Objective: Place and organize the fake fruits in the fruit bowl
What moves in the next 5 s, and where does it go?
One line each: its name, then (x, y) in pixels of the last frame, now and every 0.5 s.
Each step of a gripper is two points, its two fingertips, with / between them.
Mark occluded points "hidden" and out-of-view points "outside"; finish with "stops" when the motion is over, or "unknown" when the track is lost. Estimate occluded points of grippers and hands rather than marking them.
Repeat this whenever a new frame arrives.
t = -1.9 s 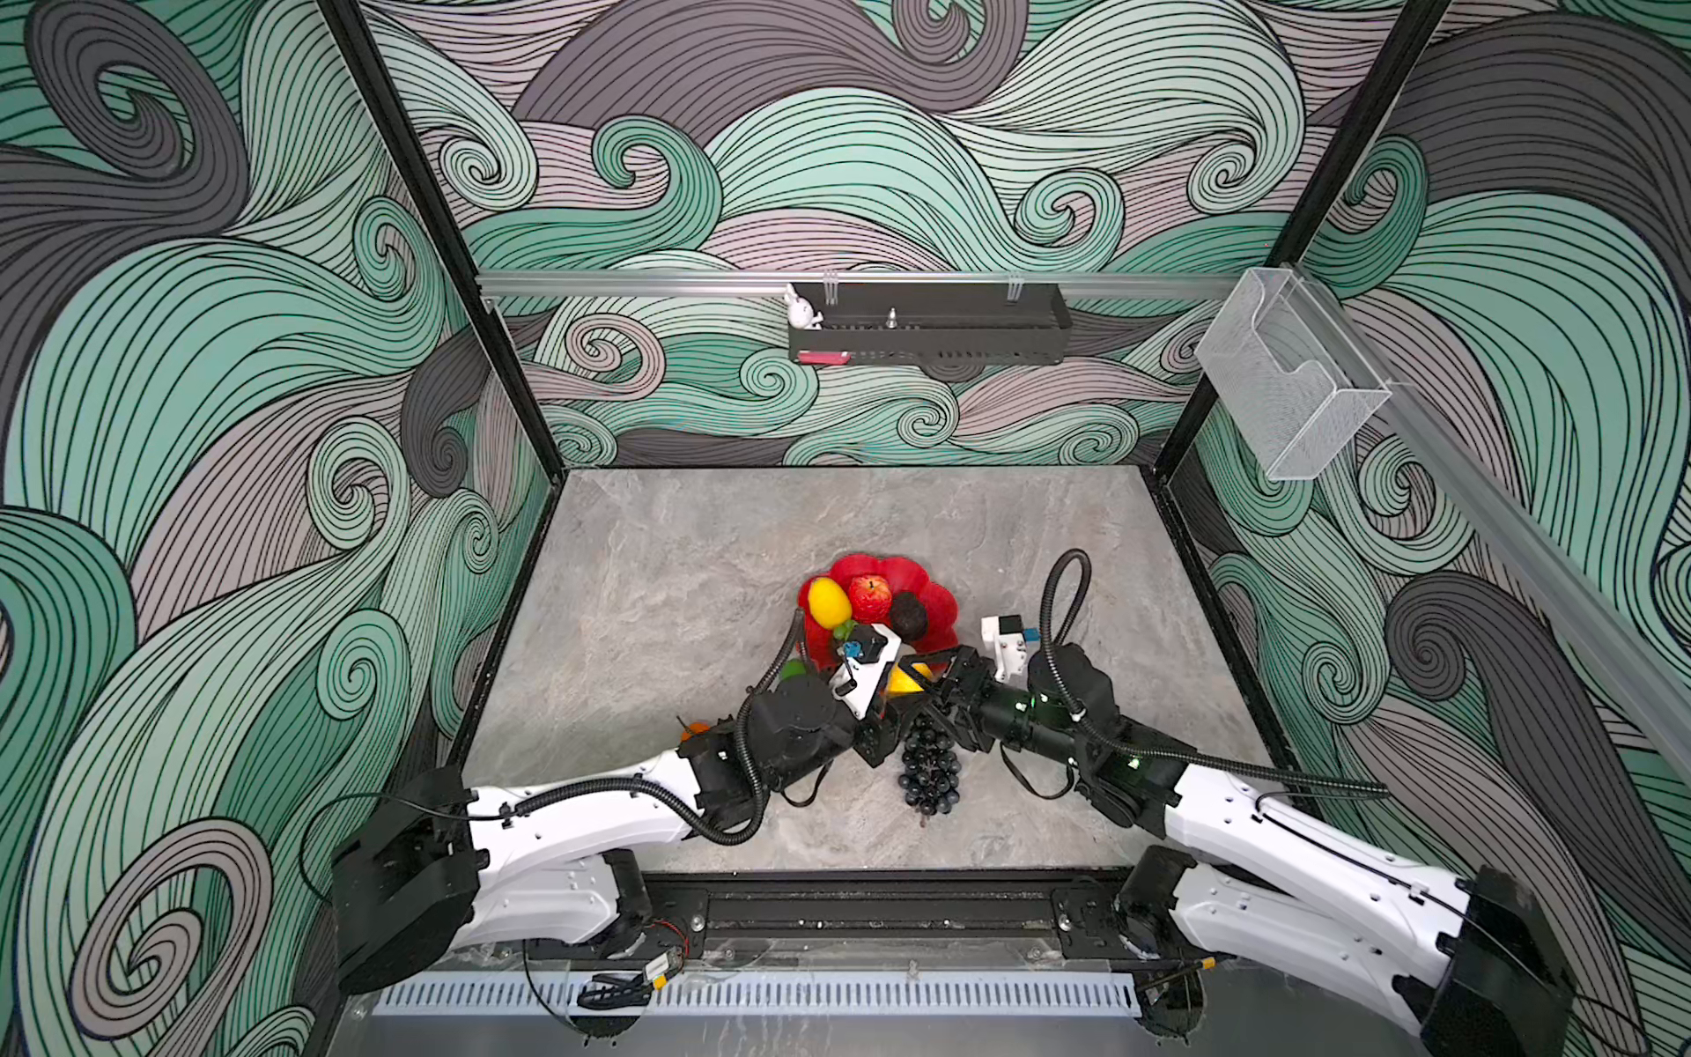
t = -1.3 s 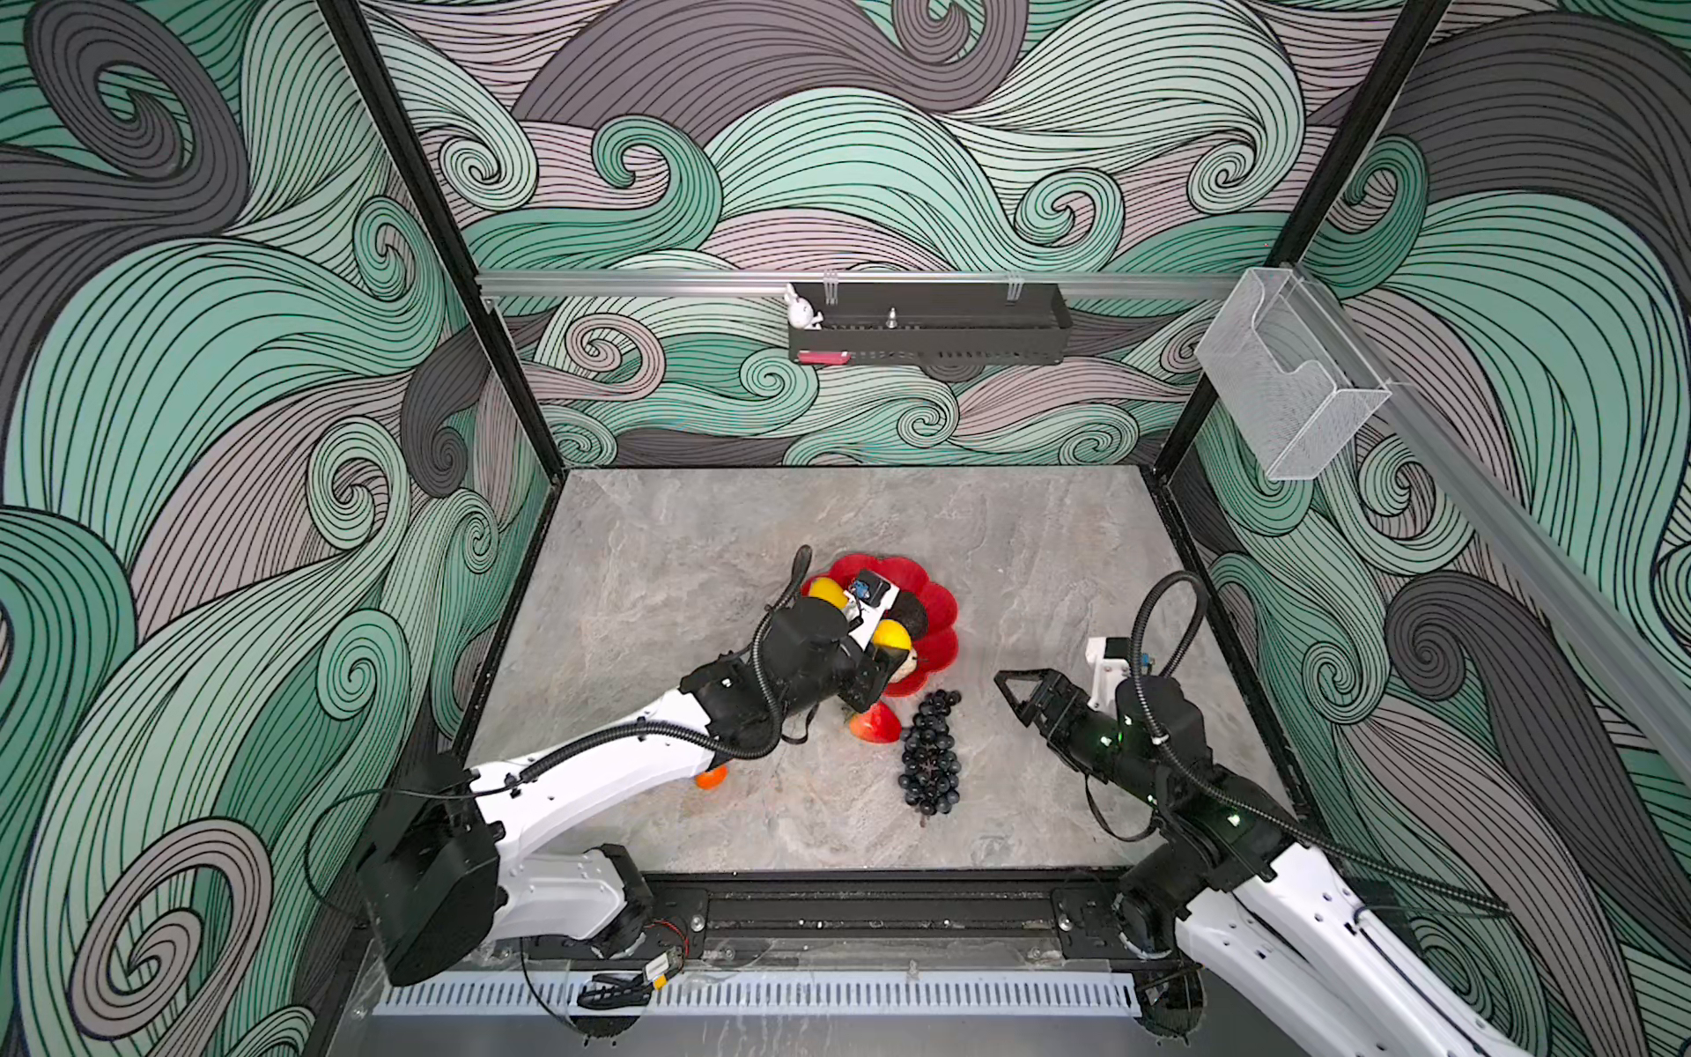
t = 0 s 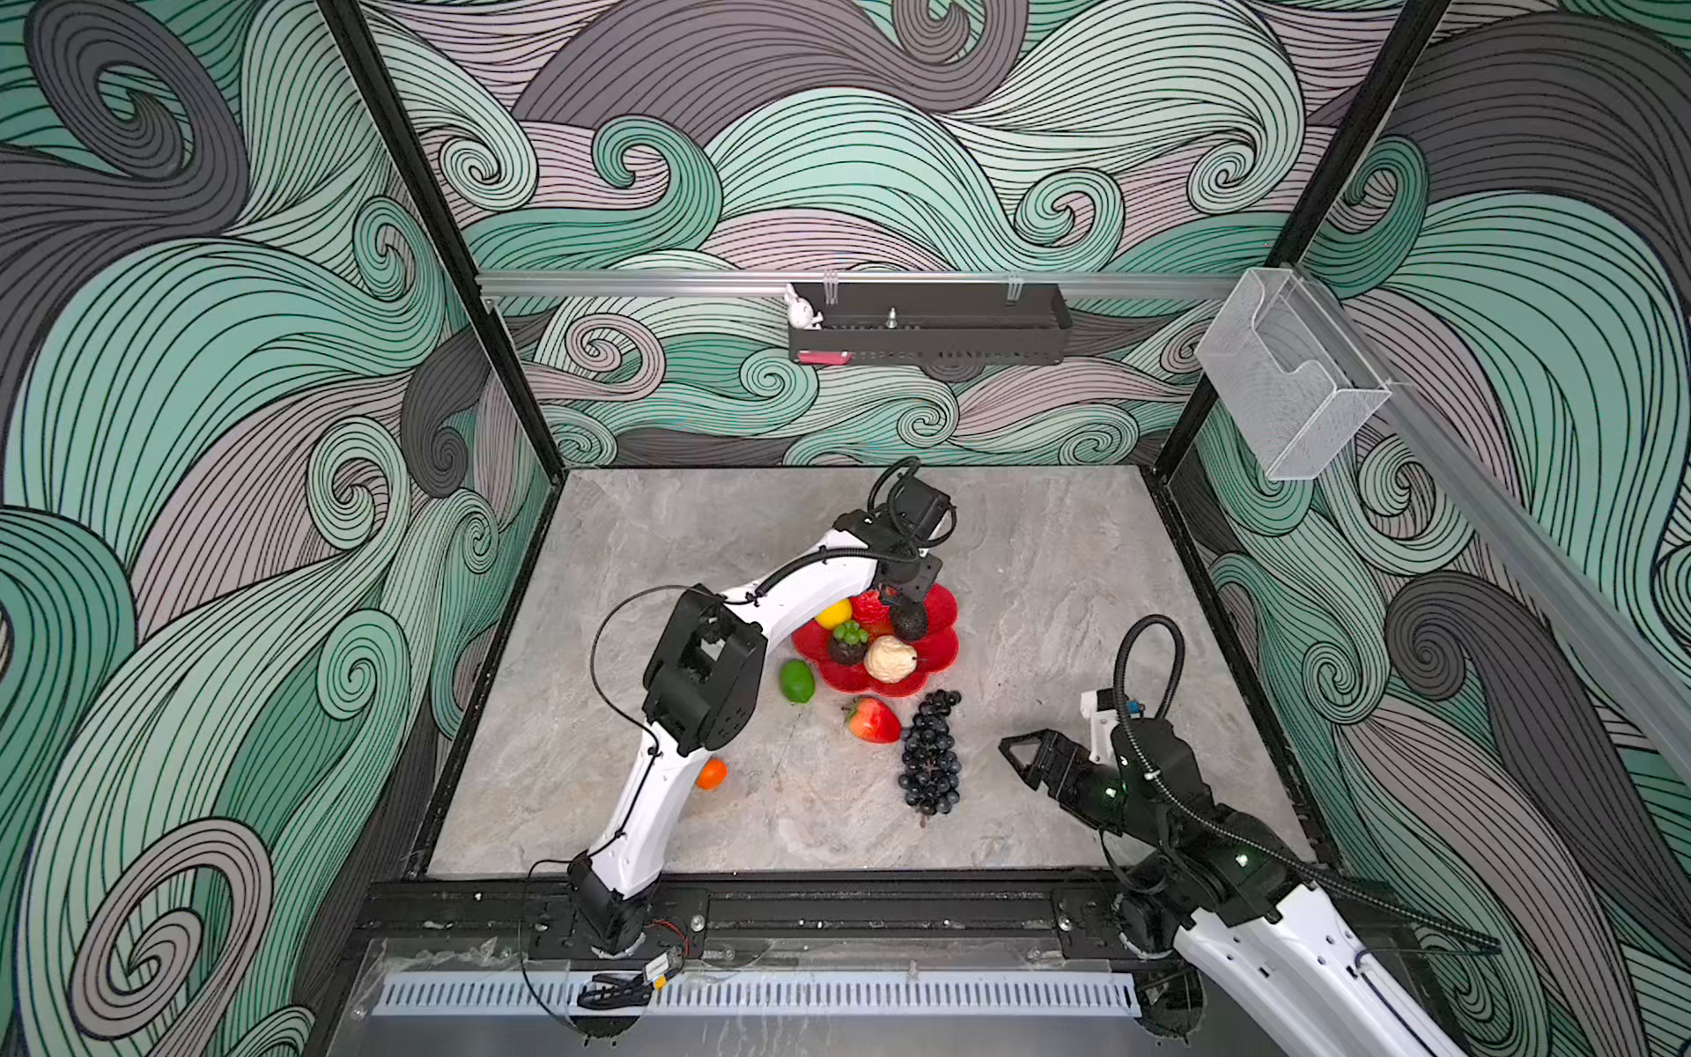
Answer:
robot's left gripper: (897, 562)/(923, 577) (894, 561)/(920, 576) (885, 569)/(916, 585) (883, 568)/(918, 587) (885, 565)/(923, 584) (833, 577)/(881, 593) (716, 666)/(769, 669) (662, 702)/(724, 701) (685, 703)/(747, 712) stops
robot's right gripper: (1002, 746)/(1041, 773) (1001, 748)/(1041, 776) (1001, 750)/(1041, 778) (1001, 752)/(1041, 780) (1000, 753)/(1041, 782) (985, 743)/(1029, 764) (924, 745)/(976, 741) (874, 735)/(928, 712) (849, 737)/(899, 712) (841, 741)/(892, 715) (836, 754)/(880, 727)

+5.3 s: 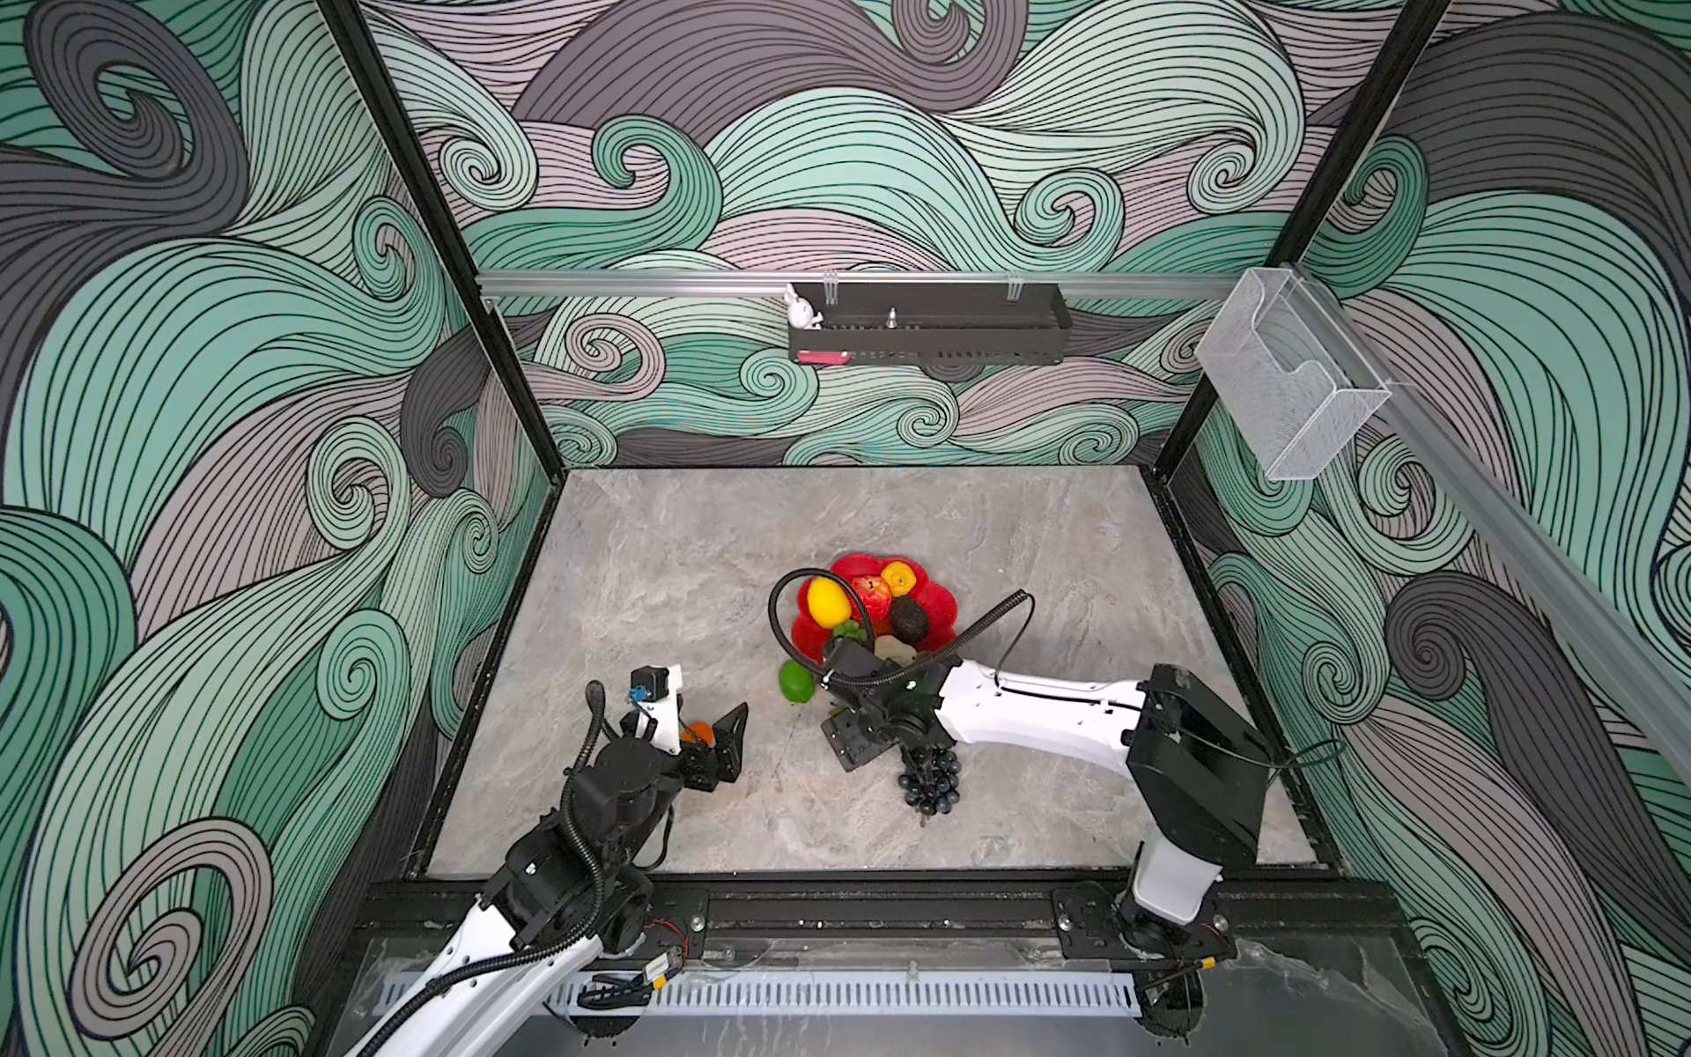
red strawberry: hidden (864, 732) (864, 731) (862, 717) (867, 685) (867, 687) (863, 686) (859, 685) (859, 693) (879, 714) (891, 729)
robot's left gripper: (684, 699)/(746, 707) (684, 699)/(747, 707) (685, 699)/(747, 707) (693, 697)/(755, 708) (779, 701)/(824, 734) (845, 684)/(882, 727) (859, 673)/(885, 700) (856, 671)/(882, 697) (847, 674)/(872, 704) (874, 701)/(892, 738) (880, 712)/(896, 750)
robot's right gripper: (838, 743)/(884, 714) (831, 735)/(874, 705) (835, 730)/(866, 708) (833, 711)/(865, 692) (863, 667)/(896, 661) (862, 668)/(888, 667) (853, 678)/(878, 676) (846, 685)/(889, 679) (912, 656)/(954, 645) (913, 680)/(938, 674) (910, 692)/(928, 688)

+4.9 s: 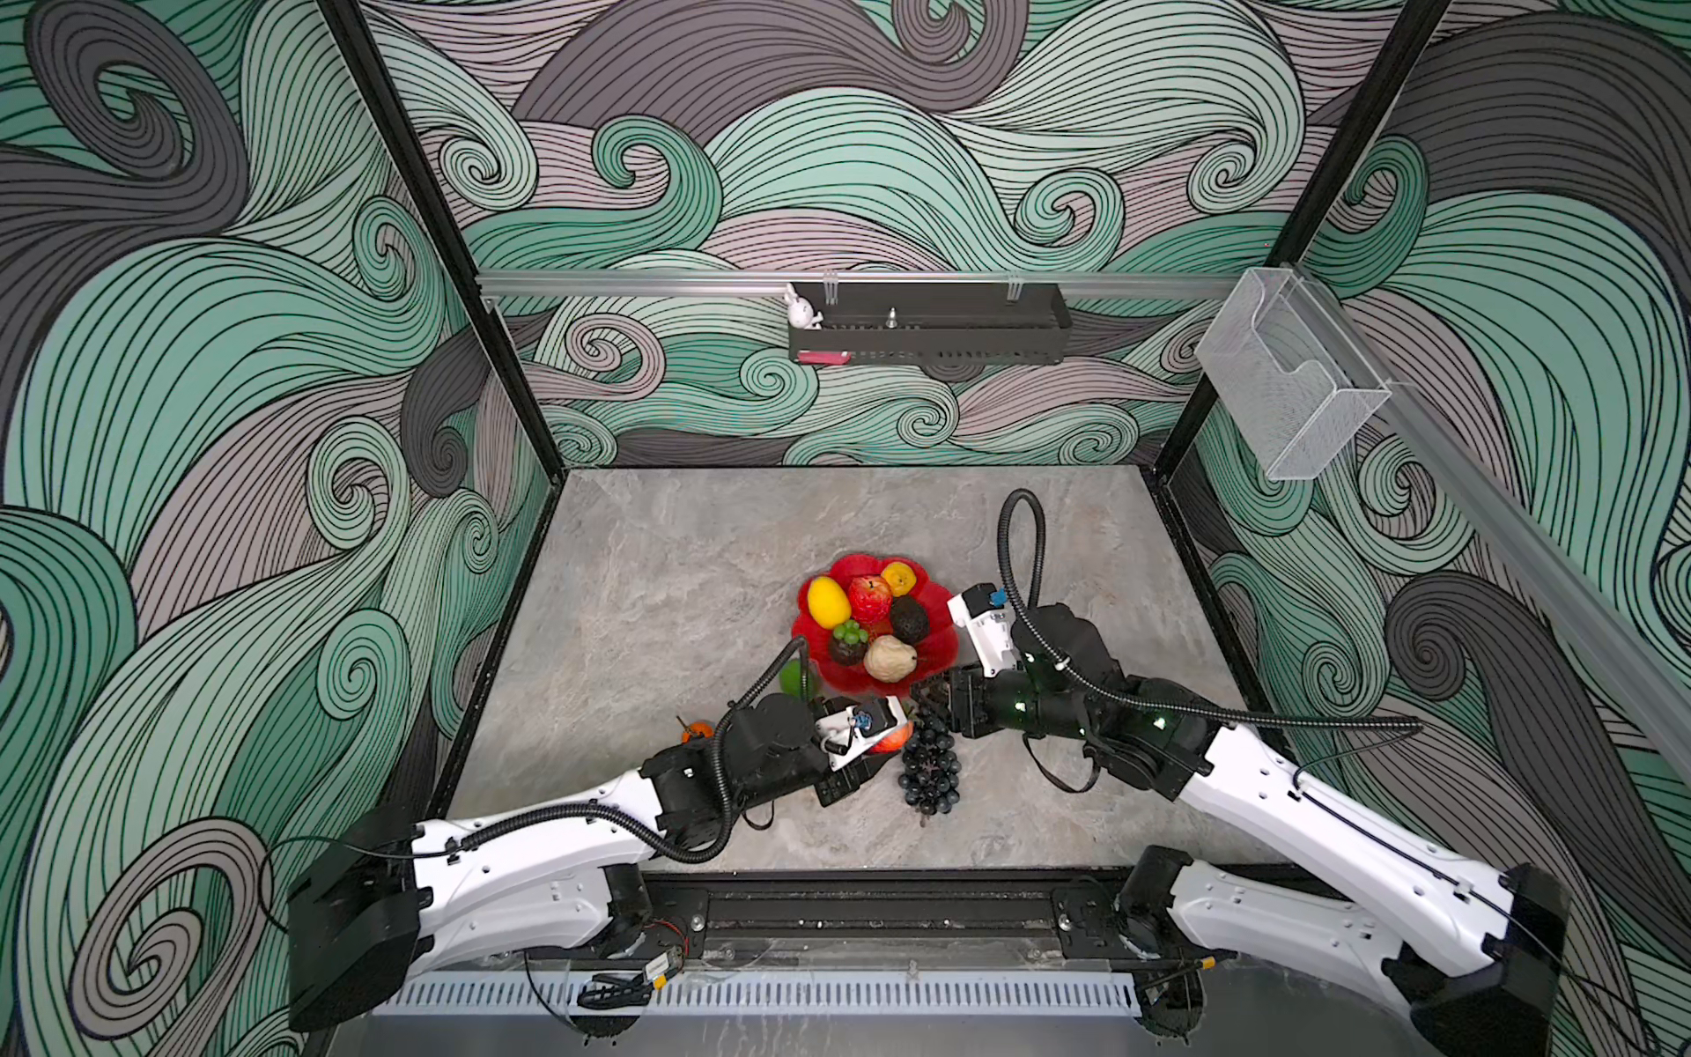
red strawberry: (890, 729) (893, 729) (897, 713) (902, 698) (906, 682) (941, 642) (944, 632) (938, 633) stops
robot's left gripper: (879, 711)/(896, 749) (881, 710)/(897, 747) (881, 709)/(897, 746) (876, 701)/(896, 743) (844, 667)/(890, 725) (790, 645)/(848, 690) (770, 639)/(832, 677) stops
robot's right gripper: (911, 691)/(930, 686) (904, 701)/(919, 697) (904, 709)/(914, 706) (908, 708)/(911, 707) (929, 670)/(932, 669) (966, 627)/(969, 626) (963, 622)/(965, 621) (953, 623)/(955, 622) (946, 626)/(948, 626) (937, 630)/(949, 626) (941, 628)/(970, 621)

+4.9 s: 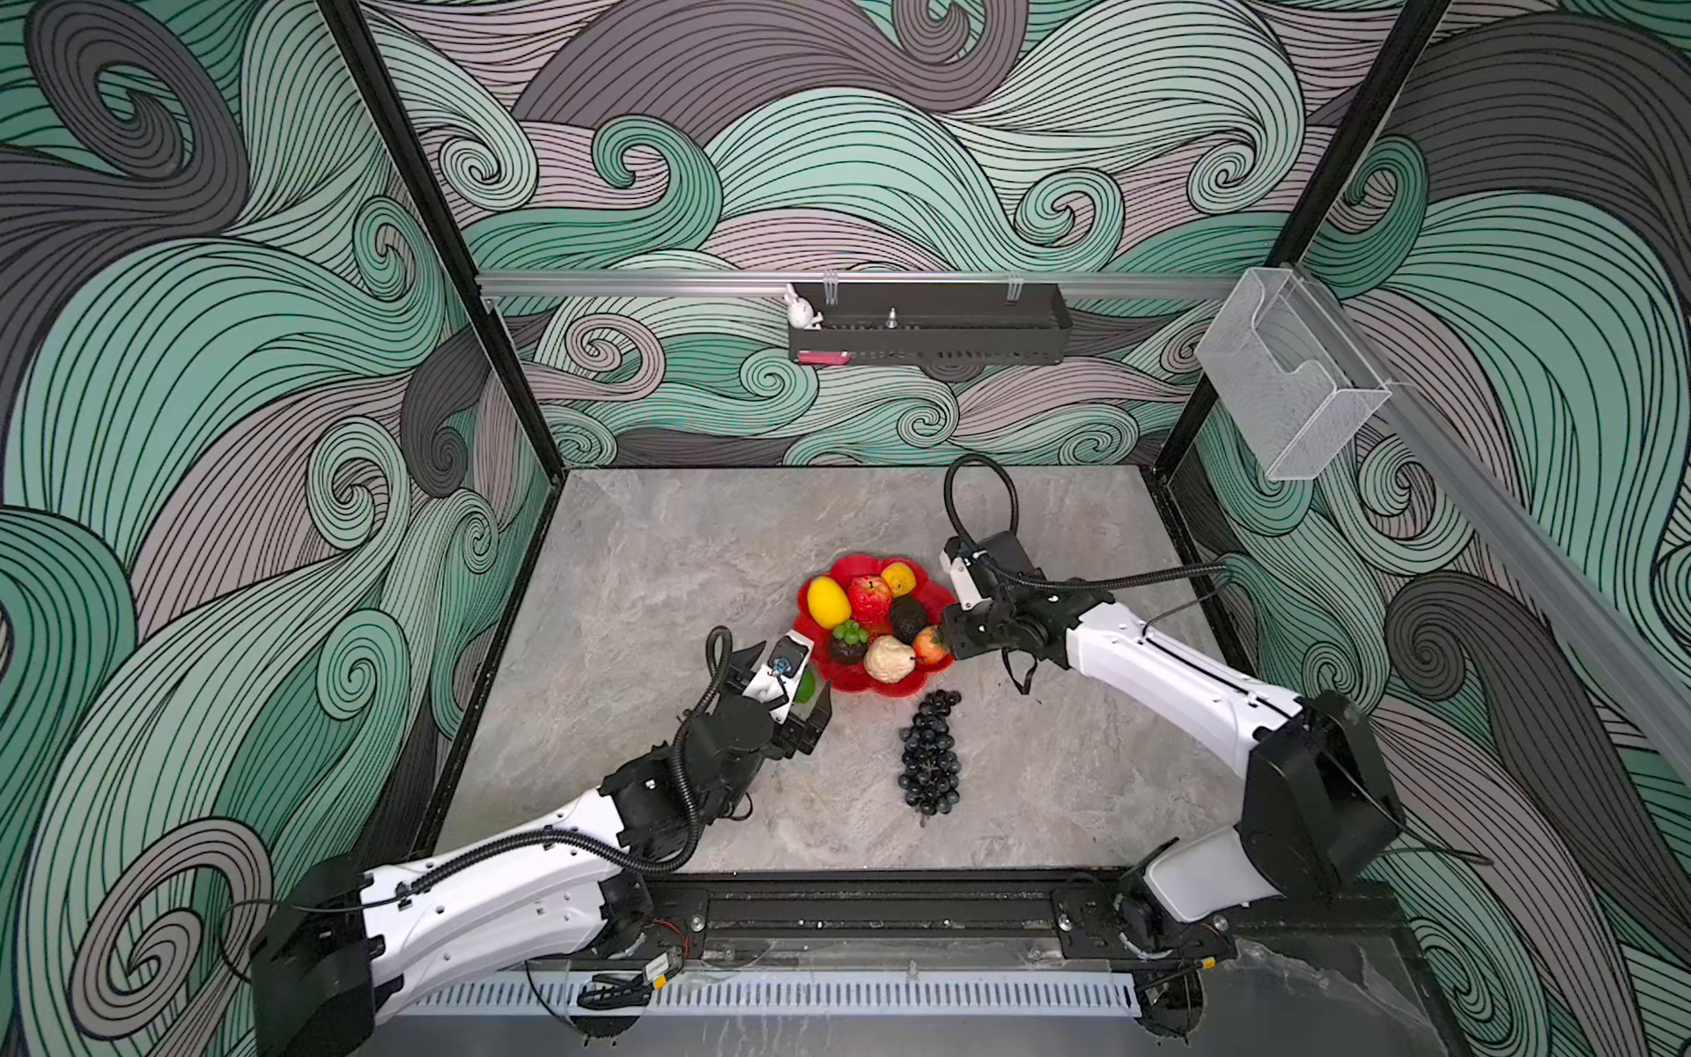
robot's left gripper: (765, 644)/(827, 679) (747, 638)/(811, 660) (741, 677)/(806, 687) (761, 693)/(821, 696) (766, 697)/(822, 694) (770, 695)/(813, 691) (766, 690)/(810, 686) (771, 689)/(804, 686) stops
robot's right gripper: (940, 632)/(961, 626) (984, 653)/(1027, 647) (1014, 708)/(1063, 712) (1018, 712)/(1065, 715) (1013, 714)/(1060, 716) (1007, 716)/(1057, 717) (1006, 717)/(1055, 718) (1003, 719)/(1052, 721) stops

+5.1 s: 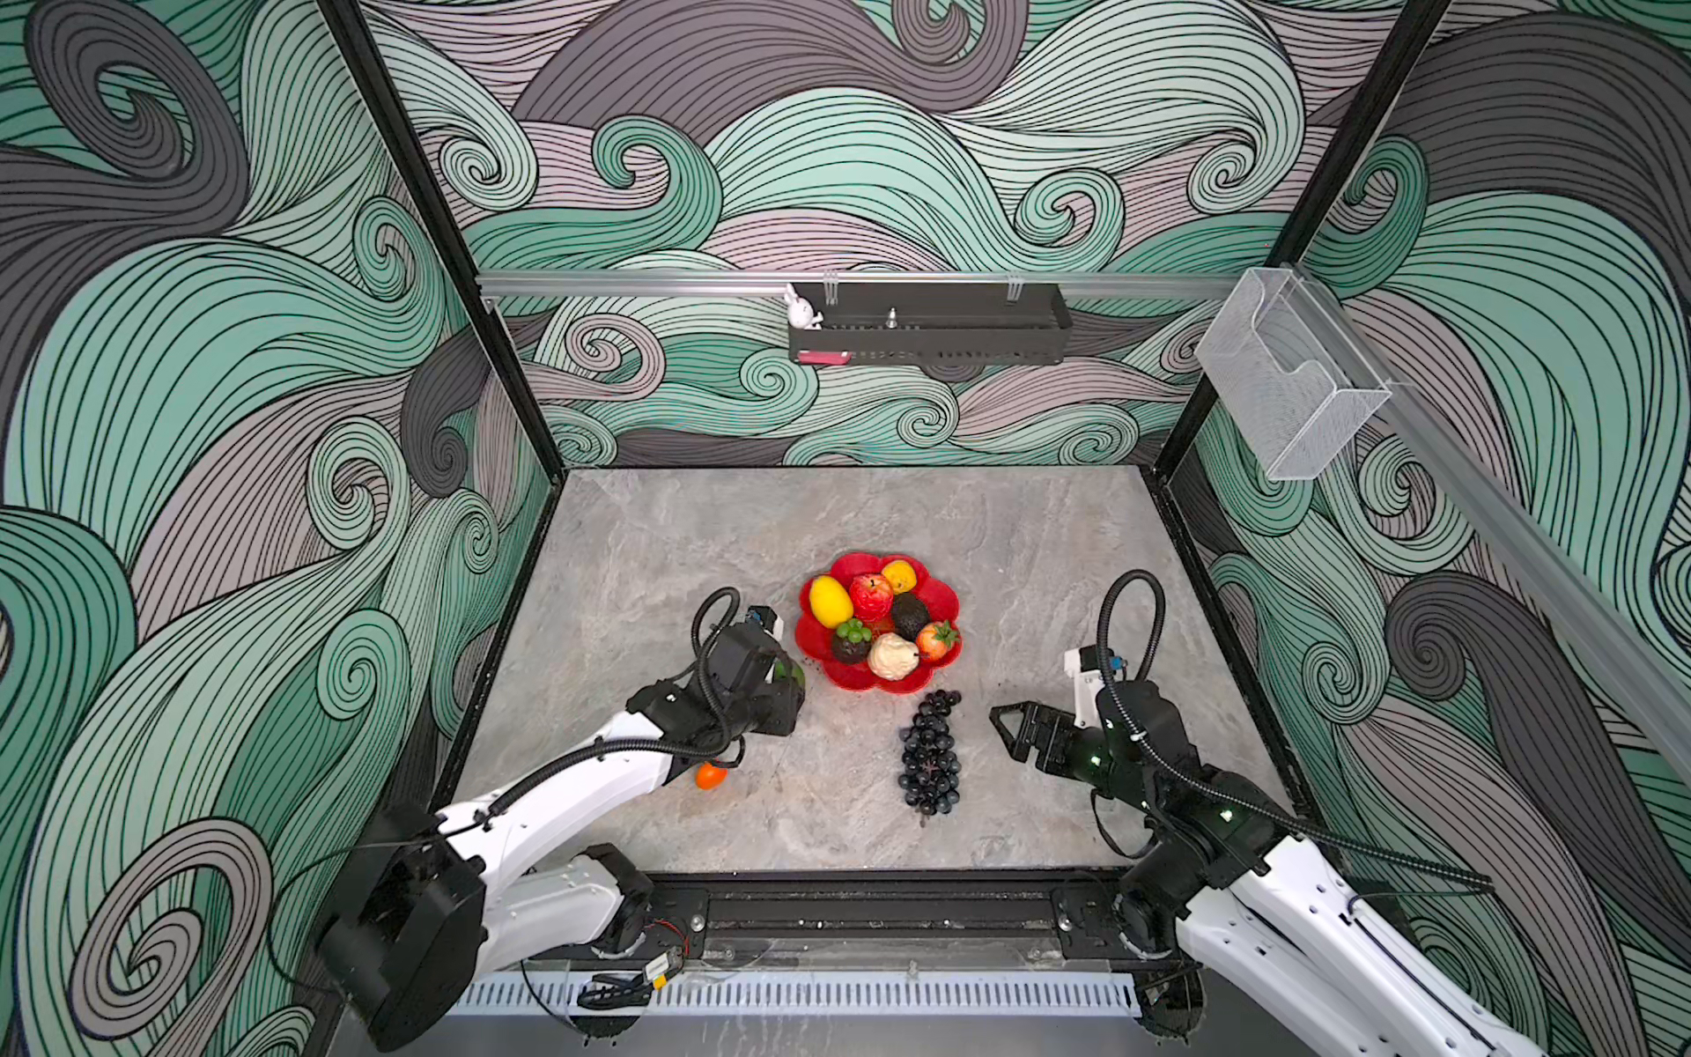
green lime: (785, 679) (856, 698) (888, 706) (900, 714) (904, 716) (907, 702) (915, 665) (880, 649) (859, 639) hidden hidden
robot's left gripper: (773, 693)/(802, 697) (841, 698)/(865, 722) (871, 703)/(891, 732) (886, 711)/(904, 741) (886, 712)/(904, 744) (870, 699)/(900, 748) (749, 646)/(804, 671) (669, 649)/(731, 652) (654, 653)/(716, 652) stops
robot's right gripper: (991, 714)/(1039, 728) (952, 705)/(986, 721) (903, 722)/(937, 728) (884, 721)/(911, 725) (881, 722)/(900, 724) (882, 714)/(902, 714) (914, 669)/(939, 665) (881, 660)/(906, 650) (843, 648)/(867, 634) (820, 642)/(842, 627) (808, 639)/(830, 624)

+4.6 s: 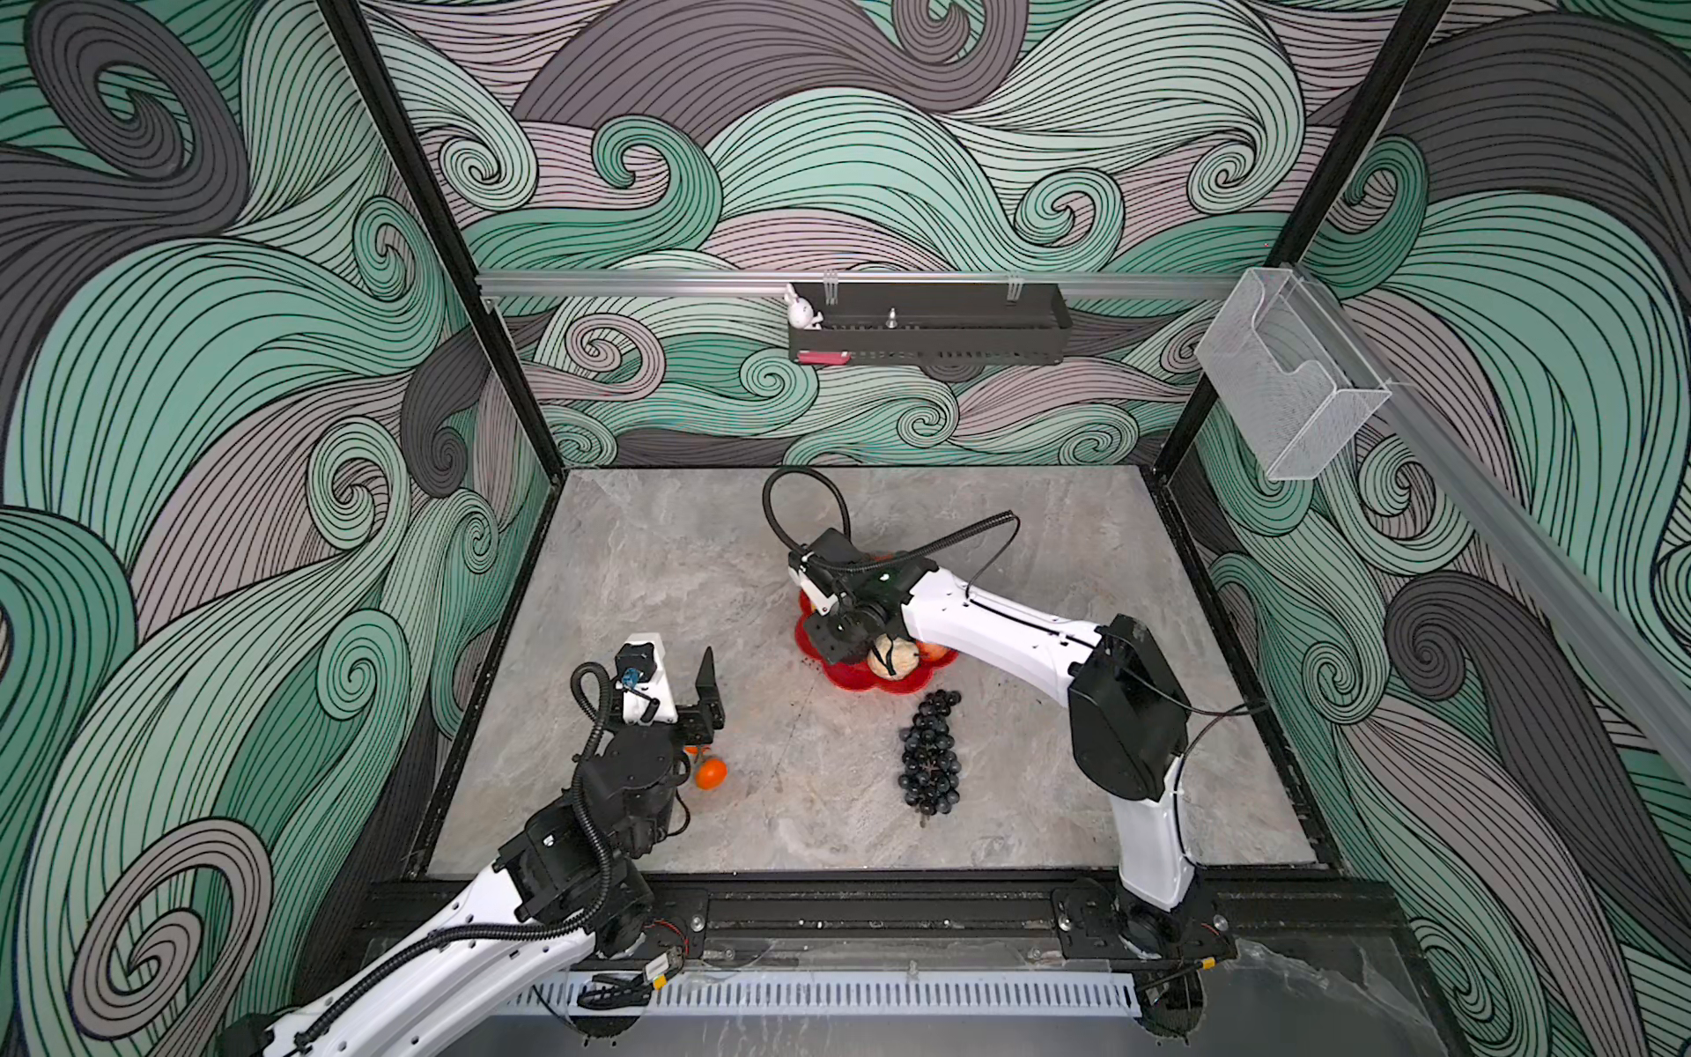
robot's left gripper: (649, 653)/(712, 651) (647, 653)/(714, 651) (646, 653)/(715, 651) (652, 657)/(720, 654) (674, 655)/(739, 650) (653, 697)/(715, 684) (660, 722)/(702, 708) (666, 729)/(701, 716) (676, 729)/(697, 721) stops
robot's right gripper: (817, 640)/(839, 625) (808, 639)/(829, 624) (806, 641)/(834, 620) (798, 631)/(835, 603) (874, 671)/(918, 636) (964, 723)/(1026, 694) (964, 745)/(1022, 727) (954, 738)/(1010, 720) stops

